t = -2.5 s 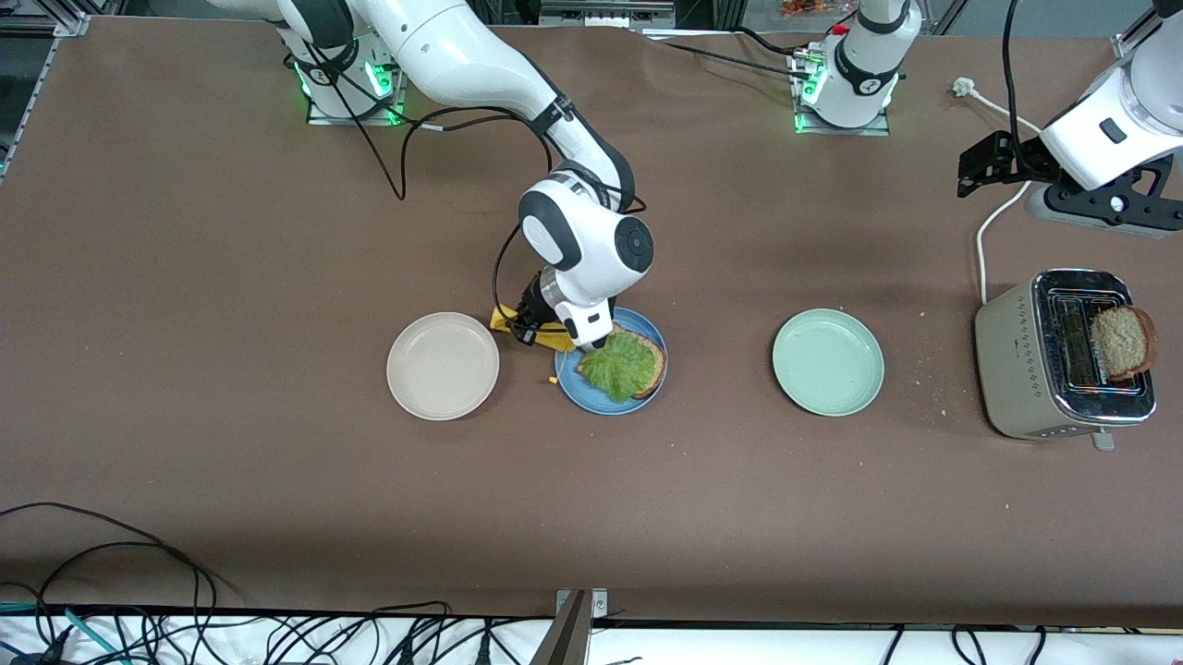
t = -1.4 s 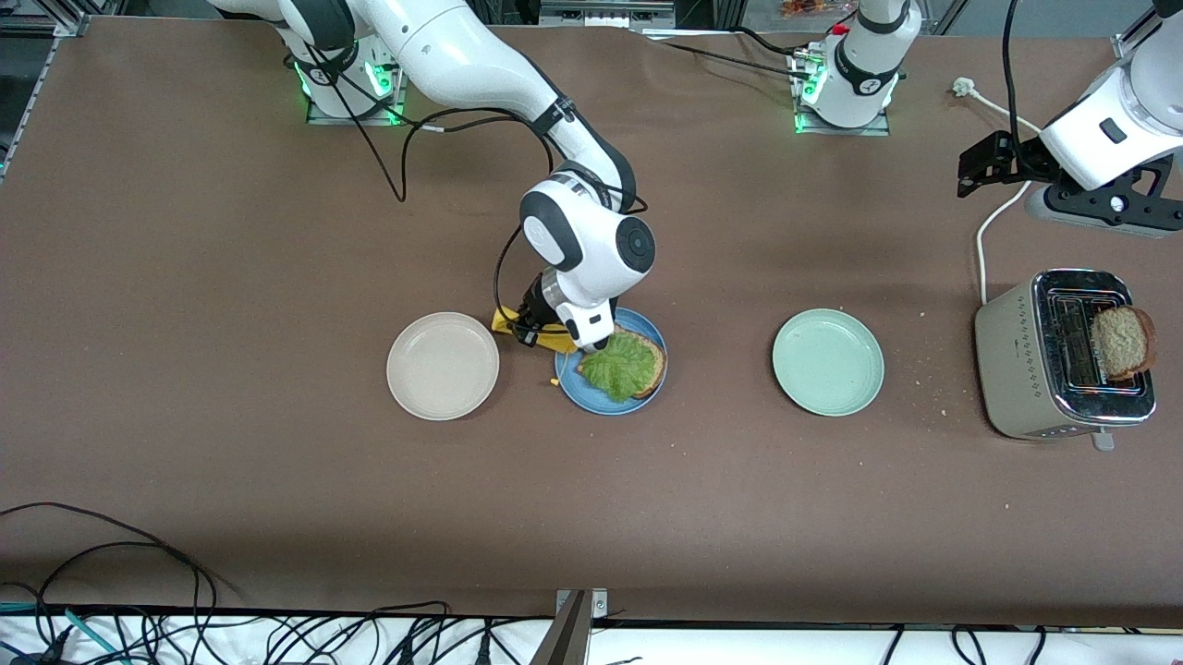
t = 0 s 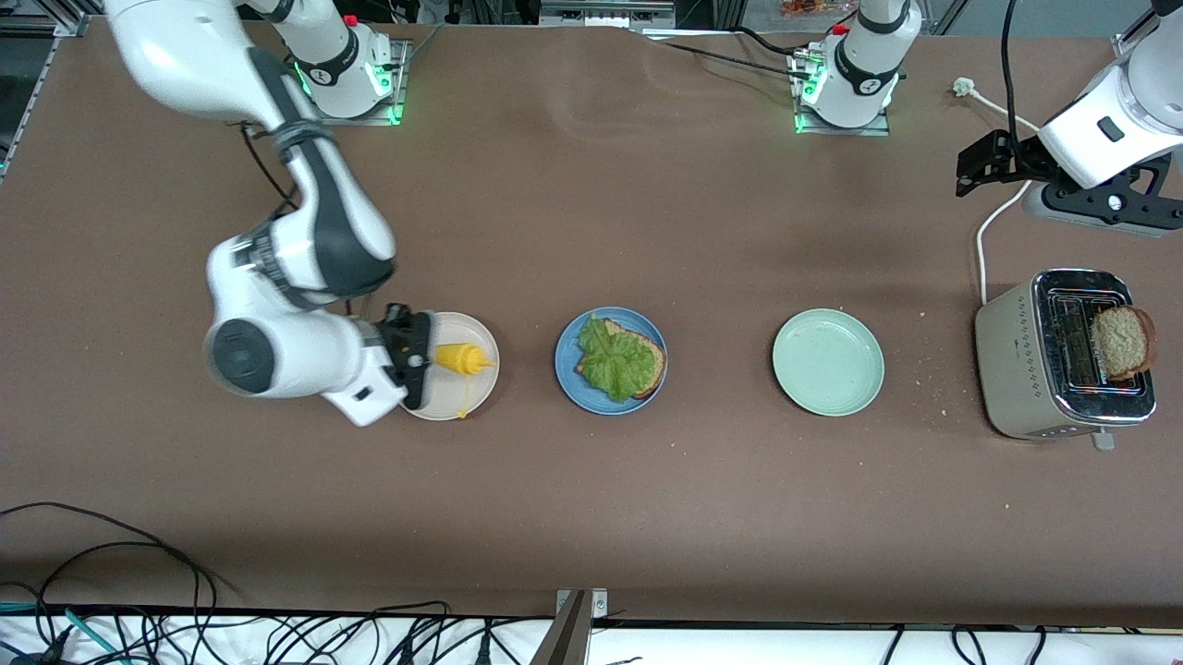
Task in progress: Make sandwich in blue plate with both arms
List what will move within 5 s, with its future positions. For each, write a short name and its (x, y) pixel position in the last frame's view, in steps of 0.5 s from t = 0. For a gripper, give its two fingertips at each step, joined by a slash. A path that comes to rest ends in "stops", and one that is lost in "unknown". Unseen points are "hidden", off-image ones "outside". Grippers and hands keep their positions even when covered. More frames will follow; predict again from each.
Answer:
yellow mustard bottle: (453, 358) (410, 364) (368, 370) (347, 373) stops
robot's right gripper: (419, 354)/(420, 346) (347, 378)/(347, 371) (351, 385)/(350, 379) (356, 381)/(354, 375) (367, 379)/(365, 371) (357, 402)/(352, 363) (321, 418)/(316, 373) (295, 420)/(289, 375) (236, 424)/(231, 375) (201, 418)/(199, 365) (177, 402)/(181, 342)

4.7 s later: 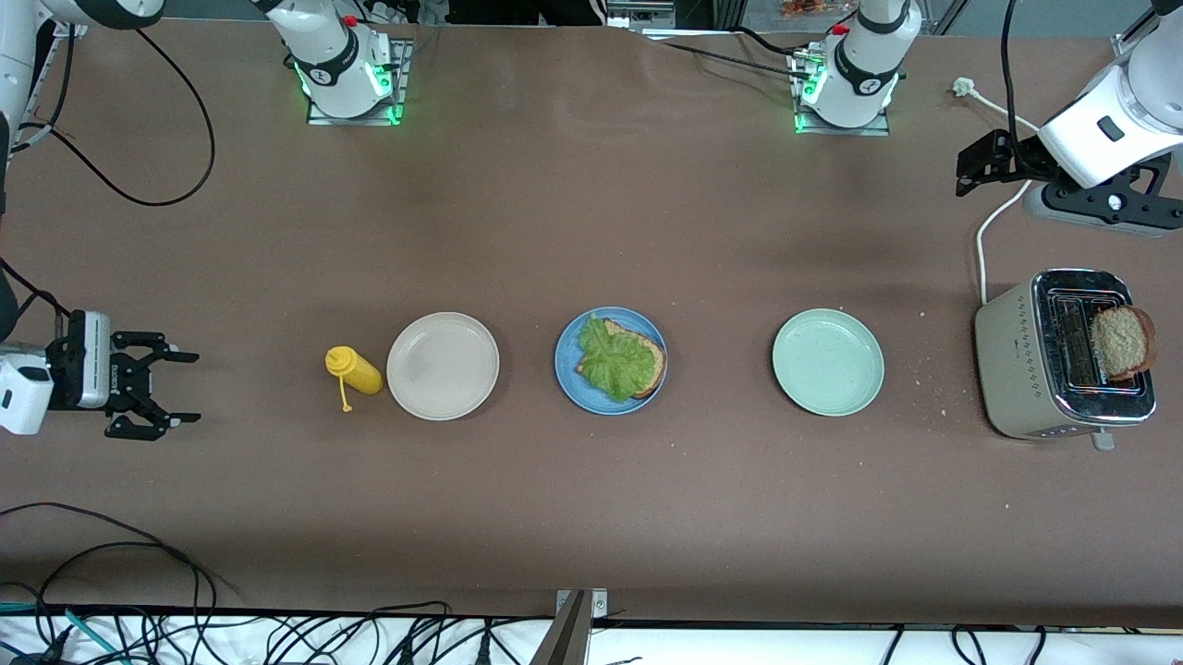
robot's left gripper: (962, 188)/(1036, 202) (963, 189)/(1037, 203) (965, 205)/(1039, 218) (973, 252)/(1047, 263) (998, 278)/(1071, 286) (1107, 325)/(1180, 332) (1124, 334)/outside (1116, 336)/(1174, 338) (1111, 335)/(1135, 339) (1139, 335)/(1147, 336) (1142, 315)/(1148, 317)
robot's right gripper: (197, 415)/(195, 360) (162, 392)/(175, 329) (154, 333)/(198, 283) (130, 239)/(199, 215) (52, 214)/(128, 209) (48, 216)/(125, 212) stops

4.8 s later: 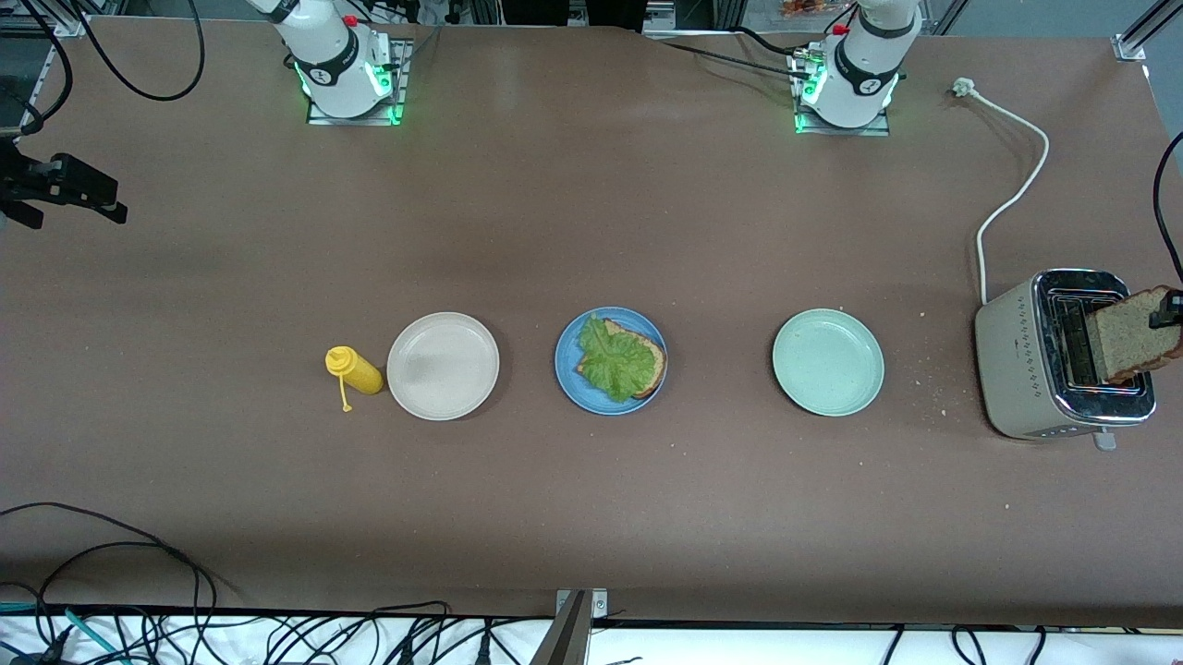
slice of toast: (1137, 334) (1062, 315) (895, 307) (733, 311) (682, 330) (632, 351) (624, 351) stops
robot's left gripper: (1153, 321)/(1159, 322) (1087, 298)/(1093, 300) (909, 289)/(914, 292) (744, 300)/(748, 303) (692, 319)/(695, 320) (646, 345)/(648, 346) (637, 345)/(639, 346) (632, 348)/(640, 353) (663, 351)/(694, 377) (742, 322)/(788, 354) (823, 260)/(885, 289)

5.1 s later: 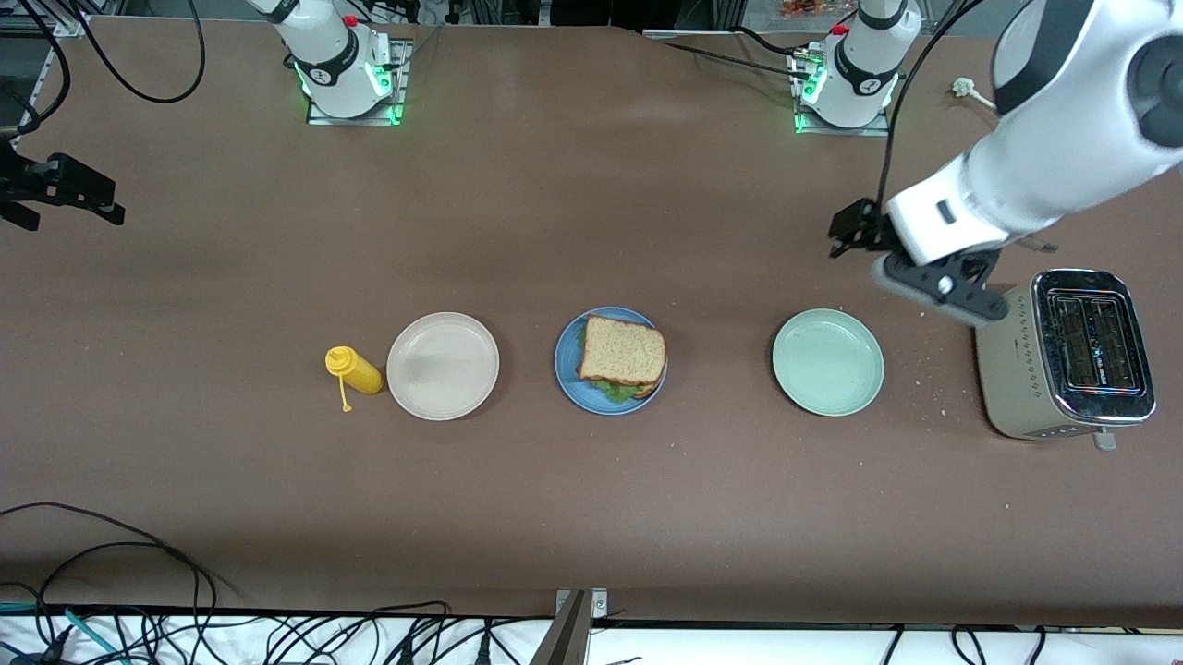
robot's left gripper: (833, 252)/(898, 280) (918, 217)/(993, 236) (948, 214)/(1024, 228) (962, 215)/(1037, 227) stops

